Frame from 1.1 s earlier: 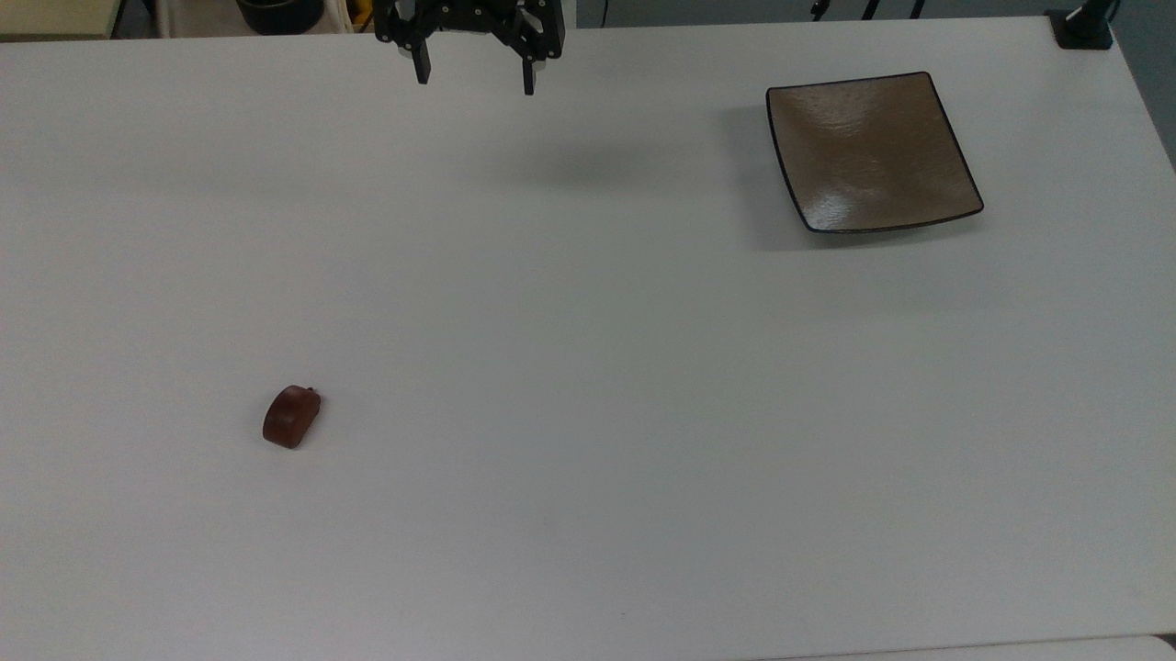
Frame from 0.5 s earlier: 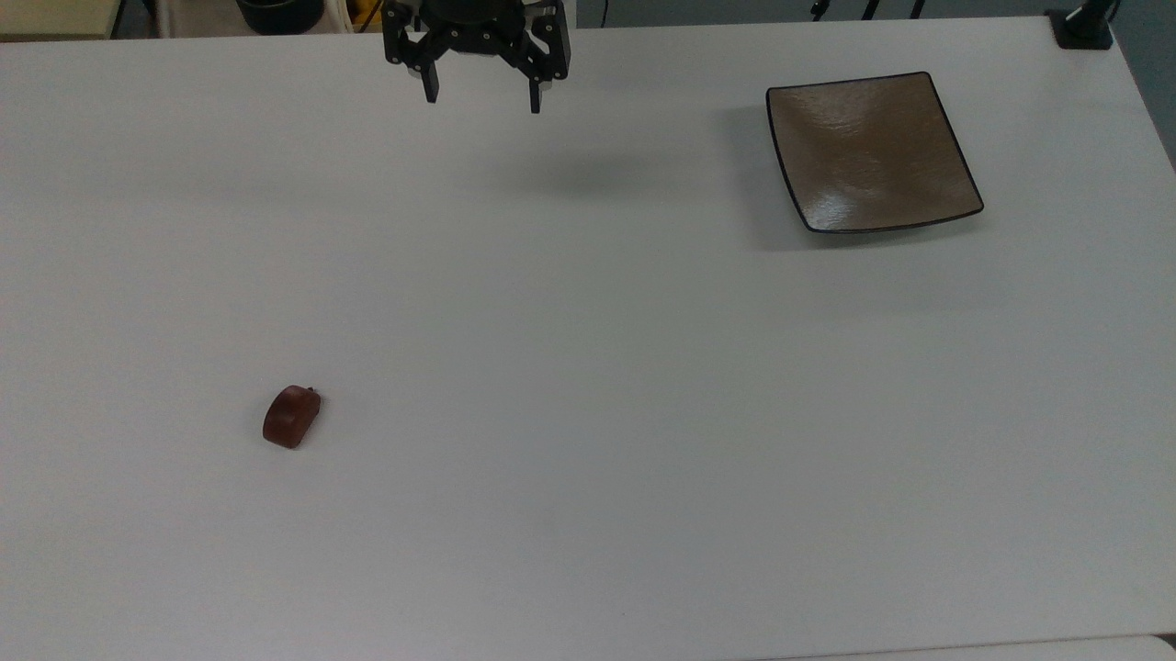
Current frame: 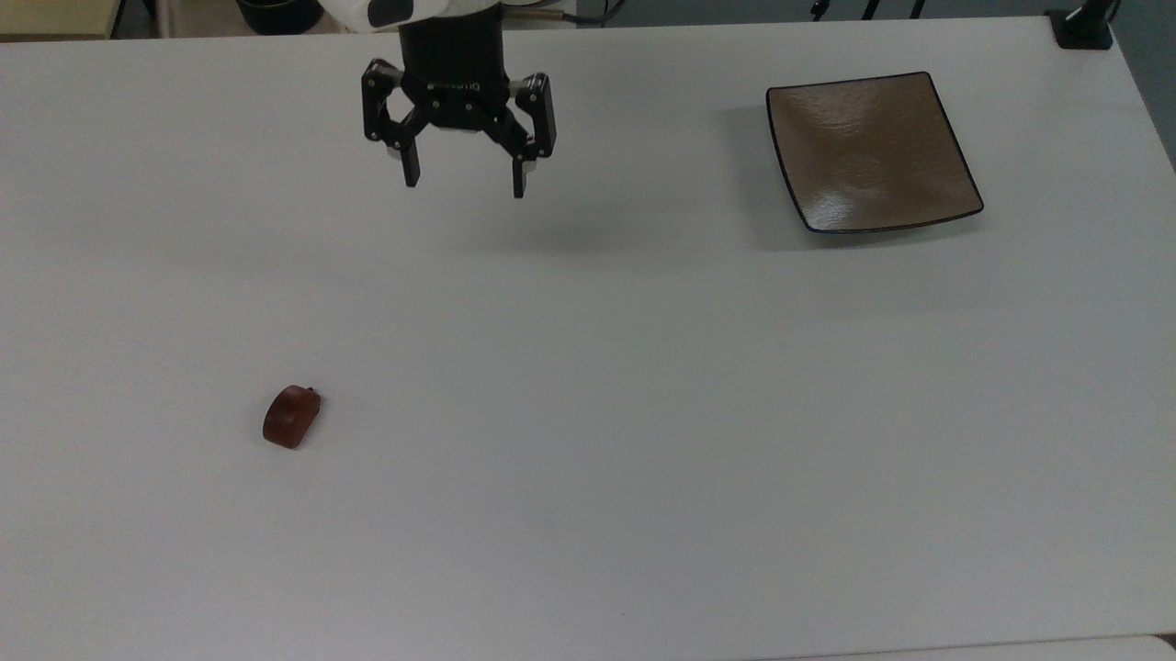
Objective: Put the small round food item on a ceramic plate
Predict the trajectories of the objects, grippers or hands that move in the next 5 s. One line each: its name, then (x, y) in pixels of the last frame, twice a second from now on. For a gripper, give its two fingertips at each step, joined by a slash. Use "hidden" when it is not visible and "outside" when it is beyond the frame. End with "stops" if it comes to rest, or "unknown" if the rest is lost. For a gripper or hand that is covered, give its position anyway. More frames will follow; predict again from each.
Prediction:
small round dark red food item: (292, 417) (292, 417) (292, 417) (292, 417) (292, 417) (290, 422) (268, 419) (304, 366) (476, 291) (687, 240) (833, 185)
gripper: (417, 180)/(515, 190) (329, 266)/(424, 286) (279, 338)/(363, 371) (257, 386)/(333, 425) (258, 410)/(332, 446) (280, 433)/(299, 441) (264, 431)/(275, 437) (294, 373)/(305, 379) (445, 287)/(458, 292) (678, 251)/(689, 253) (831, 186)/(843, 187)

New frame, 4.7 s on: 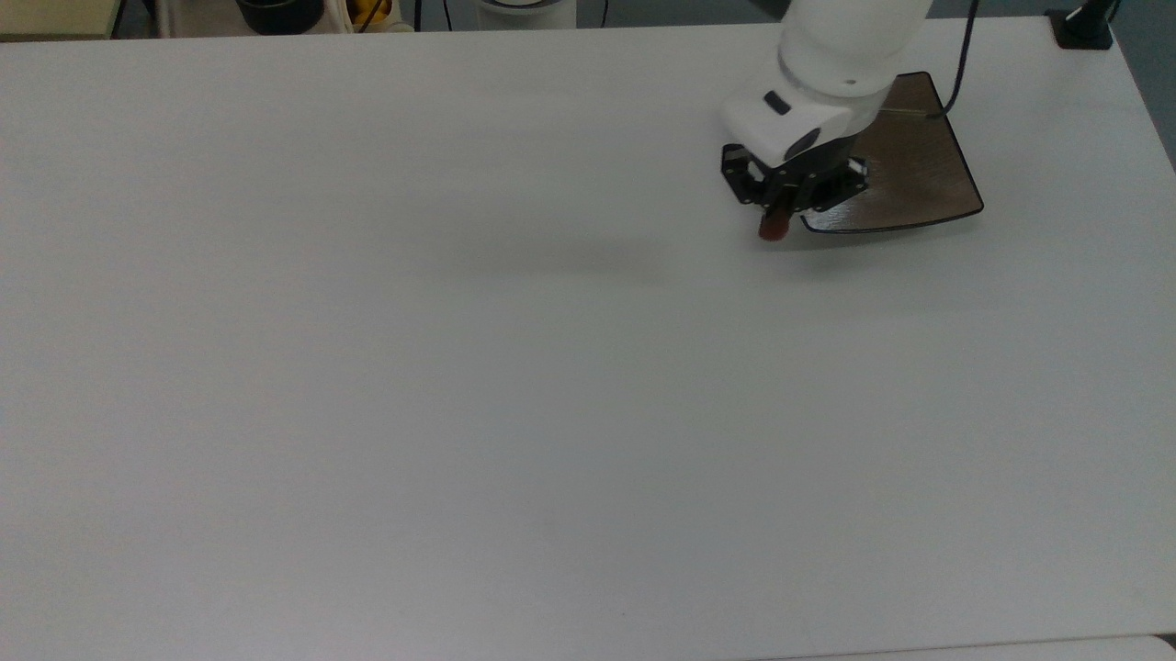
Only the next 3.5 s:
small round dark red food item: (777, 217) (877, 160) (897, 159) stops
gripper: (762, 222)/(773, 223) (860, 162)/(877, 162) (825, 155)/(901, 155) (775, 154)/(851, 162) (614, 72)/(696, 78) (478, 64)/(570, 78) (453, 80)/(546, 89) (438, 72)/(532, 82)

